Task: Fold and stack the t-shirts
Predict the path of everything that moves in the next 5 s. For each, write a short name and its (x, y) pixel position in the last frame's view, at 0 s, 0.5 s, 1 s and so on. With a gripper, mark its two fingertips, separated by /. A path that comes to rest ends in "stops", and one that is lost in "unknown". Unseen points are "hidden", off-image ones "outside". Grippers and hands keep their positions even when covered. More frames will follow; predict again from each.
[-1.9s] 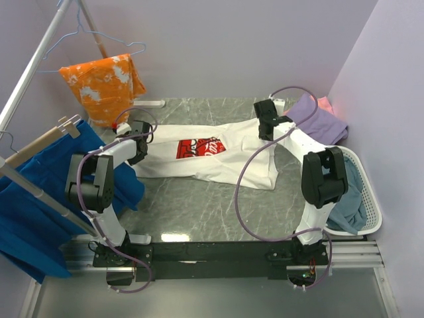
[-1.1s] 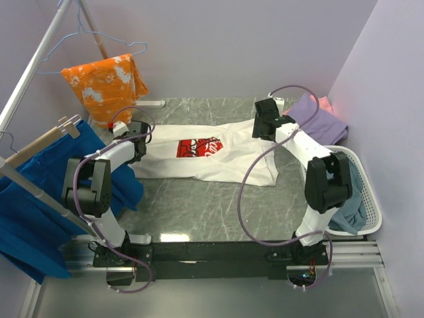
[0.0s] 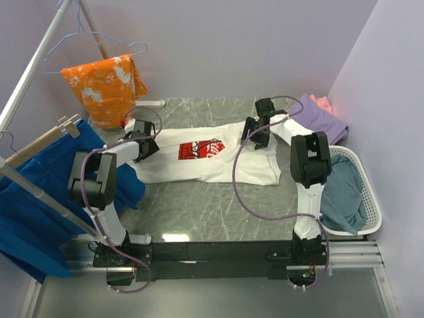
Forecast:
white t-shirt with red Coca-Cola print: (209, 154) (213, 156) (211, 159) (209, 161) (209, 161) (206, 159) (198, 155) (191, 152) (192, 164) (207, 174) (221, 178)
robot's left gripper: (140, 158)/(152, 151) (161, 175)/(169, 171) (166, 152)/(181, 147) (222, 130)/(231, 131) (246, 144)/(252, 147) (237, 146)/(247, 150) (209, 126)/(221, 127) (207, 125)/(218, 127) (205, 126)/(217, 127) (203, 129)/(213, 129) (207, 111)/(218, 111)
robot's right gripper: (242, 144)/(255, 148) (244, 130)/(257, 133) (247, 127)/(263, 131) (256, 155)/(275, 161) (257, 158)/(276, 164) (233, 169)/(253, 171) (198, 171)/(215, 169) (172, 170)/(187, 168) (185, 180)/(202, 178) (221, 182)/(241, 183) (225, 176)/(246, 174)

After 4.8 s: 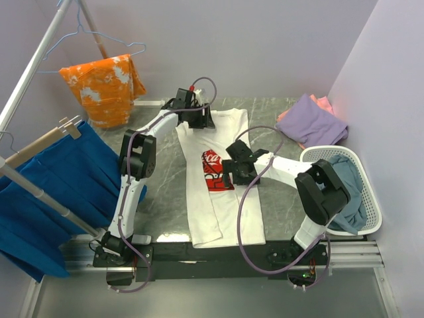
robot's left gripper: (205, 128)/(215, 127) (197, 109)/(207, 108) (178, 126)/(187, 123) (186, 115)/(195, 111) (176, 116)/(188, 112) (181, 154)/(190, 151) (182, 180)/(193, 178) (172, 196)/(184, 193) (175, 223)/(186, 220) (176, 215)/(189, 212) (175, 208)/(191, 205)
robot's right gripper: (227, 187)/(247, 185) (232, 140)/(253, 142) (228, 131)/(246, 135) (223, 132)/(240, 136) (232, 141)/(251, 145) (223, 164)/(242, 165) (230, 175)/(250, 177) (230, 197)/(249, 198) (237, 220)/(256, 224) (226, 175)/(245, 178) (205, 133)/(218, 132)

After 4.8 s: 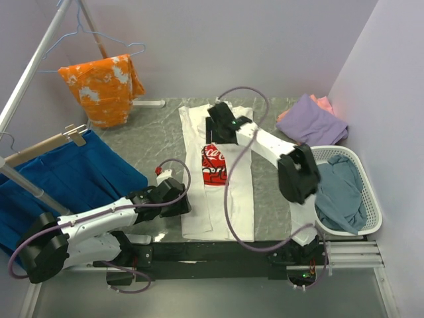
robot's left gripper: (175, 211)/(190, 208) (173, 207)/(189, 204) (173, 208)/(189, 205) (173, 208)/(189, 205) (173, 208)/(189, 205) (173, 207)/(189, 204) (173, 208)/(189, 205) (173, 207)/(189, 204) (172, 212)/(188, 209) (178, 224)/(192, 222) (183, 231)/(196, 229)
robot's right gripper: (210, 141)/(225, 141) (207, 135)/(217, 134) (204, 147)/(212, 145) (204, 141)/(213, 140) (209, 144)/(215, 143) (214, 143)/(214, 143) (212, 148)/(212, 148) (204, 154)/(212, 153) (229, 158)/(242, 157) (237, 211)/(251, 212) (244, 230)/(258, 233)

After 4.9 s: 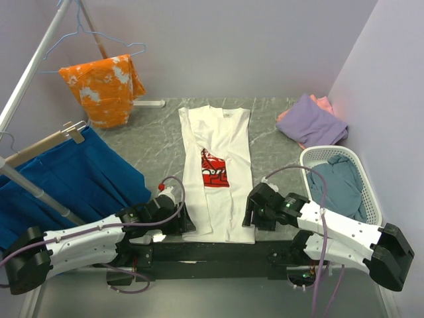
white t-shirt with red Coca-Cola print: (217, 174) (217, 174) (216, 169) (215, 162) (215, 154) stops
robot's left gripper: (181, 230)/(194, 229) (186, 232)/(193, 231) (186, 233)/(186, 233) (190, 213)/(190, 213) (190, 175)/(191, 175) (178, 167)/(189, 165) (176, 148)/(196, 145) (186, 172)/(203, 169) (191, 172)/(208, 169) (192, 161)/(210, 158) (189, 144)/(207, 142)
robot's right gripper: (243, 225)/(257, 228) (244, 235)/(252, 237) (247, 225)/(247, 225) (246, 199)/(246, 199) (242, 173)/(242, 173) (239, 156)/(245, 157) (229, 149)/(238, 150) (223, 171)/(232, 172) (225, 172)/(234, 173) (227, 164)/(236, 165) (231, 146)/(240, 148)

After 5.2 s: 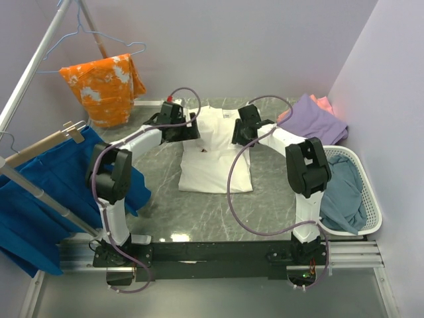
white t-shirt with red Coca-Cola print: (215, 150) (215, 150) (215, 150) (217, 148) (217, 148) (217, 148) (217, 148) (217, 149) (217, 158) (218, 162) (218, 154)
robot's left gripper: (181, 139)/(200, 136) (191, 148)/(207, 146) (189, 159)/(206, 157) (188, 153)/(205, 151) (168, 161)/(187, 157) (169, 183)/(186, 178) (180, 186)/(190, 182) (187, 186)/(187, 186) (185, 191)/(185, 191) (185, 200)/(185, 200) (185, 160)/(185, 160)
robot's right gripper: (234, 142)/(243, 144) (226, 148)/(235, 150) (232, 156)/(242, 158) (239, 155)/(251, 157) (246, 160)/(264, 165) (247, 184)/(263, 189) (242, 180)/(255, 185) (245, 185)/(246, 186) (249, 187)/(249, 187) (254, 196)/(254, 196) (248, 156)/(248, 156)

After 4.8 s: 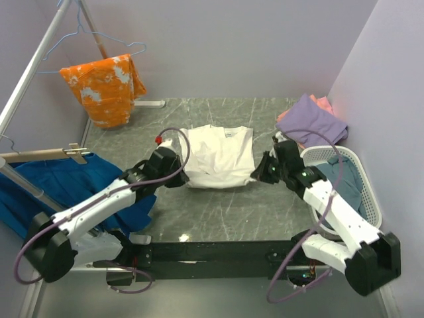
white t-shirt with red Coca-Cola print: (218, 158) (218, 150) (217, 140) stops
robot's left gripper: (187, 178)/(187, 178) (185, 139)/(185, 139) (187, 127)/(190, 126) (173, 113)/(189, 107) (201, 121)/(214, 118) (193, 123)/(206, 120) (181, 119)/(194, 115) (198, 126)/(210, 124) (193, 152)/(207, 149) (176, 139)/(194, 136) (170, 134)/(186, 129)
robot's right gripper: (252, 175)/(252, 175) (243, 140)/(243, 140) (240, 125)/(244, 126) (243, 103)/(257, 109) (223, 113)/(237, 117) (231, 116)/(243, 122) (239, 115)/(252, 121) (230, 125)/(243, 130) (232, 136)/(246, 142) (238, 134)/(254, 140) (239, 126)/(253, 132)

